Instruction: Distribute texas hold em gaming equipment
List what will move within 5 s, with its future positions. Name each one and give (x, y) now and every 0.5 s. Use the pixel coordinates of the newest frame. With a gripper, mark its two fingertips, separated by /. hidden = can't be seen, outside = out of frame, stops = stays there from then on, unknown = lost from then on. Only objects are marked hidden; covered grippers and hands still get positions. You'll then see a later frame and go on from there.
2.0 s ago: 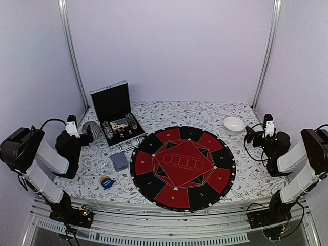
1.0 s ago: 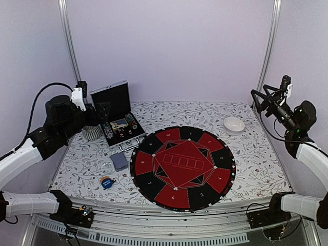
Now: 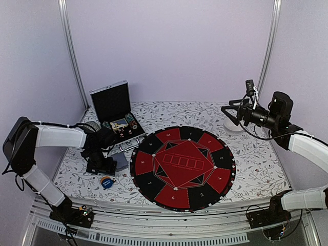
clear round dealer button: hidden hidden hidden hidden (150, 141) (149, 141) (150, 140) (151, 140) (182, 125) (188, 125) (183, 131)
robot's left gripper: (97, 173)/(114, 175) (99, 170)/(114, 171) (100, 168)/(111, 168) (106, 139)/(118, 141) (141, 136)/(150, 147) (141, 136)/(150, 147) (142, 136)/(151, 148) (142, 136)/(151, 147) (130, 131)/(148, 145) (114, 134)/(134, 143) (112, 137)/(132, 145)
robot's right gripper: (222, 109)/(229, 103) (222, 111)/(229, 105) (221, 111)/(229, 105) (210, 107)/(219, 105) (160, 134)/(163, 136) (149, 136)/(151, 137) (151, 133)/(156, 133) (150, 140)/(150, 140) (186, 122)/(187, 123) (185, 127)/(186, 128) (183, 128)/(189, 131)

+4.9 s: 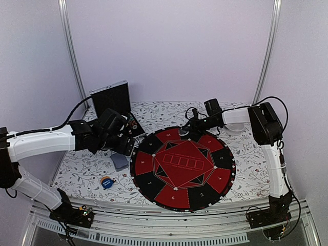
robot's left gripper: (113, 137)/(132, 145) (110, 156)/(129, 161) (101, 179)/(117, 180) (102, 179)/(116, 180) (102, 180)/(115, 181) (102, 180)/(116, 183) (101, 183)/(115, 185) (105, 182)/(116, 184) (106, 180)/(119, 184) (101, 185)/(119, 188) (104, 188)/(118, 190)
robot's right gripper: (183, 129)/(188, 132) (184, 120)/(199, 122) (183, 118)/(199, 118) (184, 122)/(200, 122) (184, 123)/(200, 122) stops

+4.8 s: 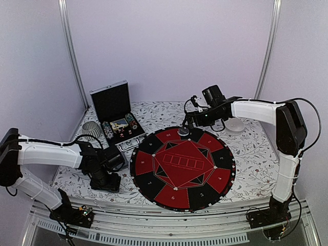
blue small blind button: hidden hidden (110, 186) (110, 186) hidden hidden hidden hidden (141, 165) stops
robot's left gripper: (104, 189)/(119, 191) (104, 186)/(116, 187) (105, 186)/(117, 188) (105, 186)/(116, 188) (104, 186)/(114, 187) (119, 163)/(129, 167) (135, 164)/(144, 168) (132, 161)/(146, 169) (121, 157)/(138, 164) (104, 177)/(120, 183) (106, 180)/(118, 184)
robot's right gripper: (184, 124)/(199, 123) (184, 126)/(200, 125) (184, 126)/(200, 125) (184, 126)/(200, 125) (184, 126)/(200, 125) (185, 121)/(200, 119) (189, 125)/(205, 124) stops

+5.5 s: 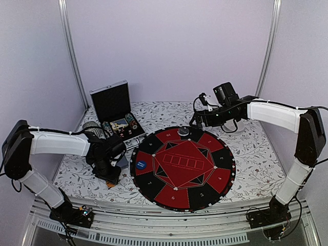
orange big blind button: (111, 182) hidden hidden hidden (159, 151) hidden hidden (175, 153) (208, 169) (215, 176) (217, 177)
robot's left gripper: (108, 180)/(117, 183) (110, 172)/(119, 175) (144, 153)/(152, 160) (155, 146)/(163, 155) (155, 148)/(162, 156) (154, 147)/(162, 156) (153, 147)/(161, 156) (149, 143)/(165, 161) (131, 143)/(148, 155) (121, 144)/(139, 155) (120, 143)/(138, 154)
robot's right gripper: (191, 124)/(206, 123) (190, 124)/(205, 123) (178, 136)/(184, 139) (161, 149)/(165, 152) (165, 142)/(169, 145) (157, 146)/(161, 148) (158, 148)/(158, 149) (175, 146)/(175, 146) (215, 169)/(215, 170) (218, 172)/(218, 172) (220, 173)/(220, 173)

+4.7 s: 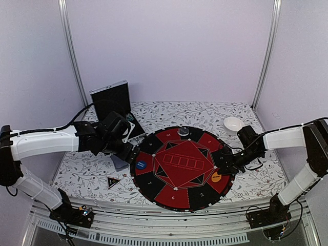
orange big blind button: (216, 177) (217, 175) (217, 173) (217, 173) (217, 173) (217, 173) (217, 171) (214, 168) (212, 168) (217, 172) (221, 169)
robot's left gripper: (120, 143)/(138, 154) (123, 147)/(140, 157) (133, 158)/(144, 165) (138, 161)/(148, 167) (138, 163)/(147, 168) (137, 162)/(146, 167) (137, 148)/(147, 154) (127, 137)/(138, 144) (120, 135)/(132, 142) (117, 132)/(130, 139) (116, 132)/(128, 138)
robot's right gripper: (219, 173)/(220, 173) (220, 172)/(220, 172) (220, 168)/(220, 168) (220, 168)/(220, 168) (220, 168)/(220, 169) (220, 168)/(220, 168) (220, 167)/(220, 167) (217, 163)/(218, 163) (213, 161)/(214, 161) (219, 171)/(219, 171) (225, 164)/(225, 164)

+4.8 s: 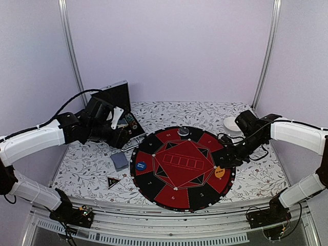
orange big blind button: (220, 172) (223, 166) (217, 172) (212, 187) (209, 197) stops
robot's left gripper: (117, 132)/(129, 139) (115, 131)/(127, 137) (116, 132)/(128, 139) (116, 134)/(128, 140) (116, 135)/(128, 141) (115, 134)/(128, 141) (109, 130)/(120, 133) (107, 121)/(116, 124) (103, 131)/(112, 134) (107, 131)/(114, 135) (107, 133)/(114, 136)
robot's right gripper: (221, 167)/(222, 167) (225, 161)/(225, 161) (219, 168)/(219, 168) (215, 188)/(216, 188) (209, 192)/(213, 193) (204, 158)/(220, 161) (208, 141)/(224, 142) (201, 143)/(216, 140) (197, 150)/(211, 147) (194, 150)/(208, 147) (194, 150)/(208, 147)

